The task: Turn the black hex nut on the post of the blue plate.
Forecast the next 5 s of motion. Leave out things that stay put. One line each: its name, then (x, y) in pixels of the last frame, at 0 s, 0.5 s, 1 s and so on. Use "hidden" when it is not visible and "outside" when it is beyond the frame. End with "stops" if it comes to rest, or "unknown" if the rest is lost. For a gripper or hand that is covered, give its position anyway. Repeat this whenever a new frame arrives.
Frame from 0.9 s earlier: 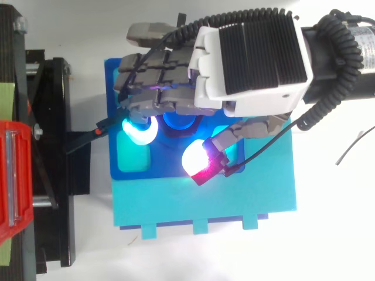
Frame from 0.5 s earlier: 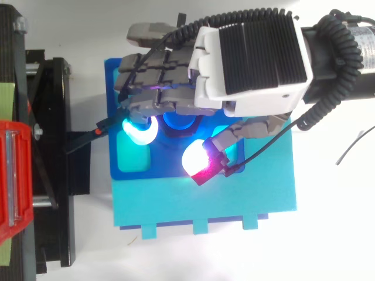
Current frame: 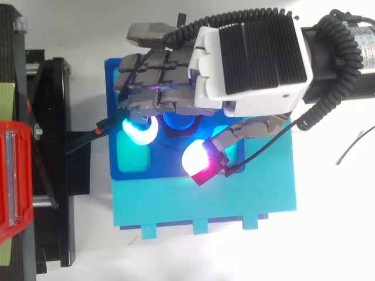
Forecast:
robot's hand: (169, 122) (169, 123) (168, 124) (169, 119) (169, 117) (169, 118) (153, 126) (232, 125) (354, 109) (347, 115) (347, 113)

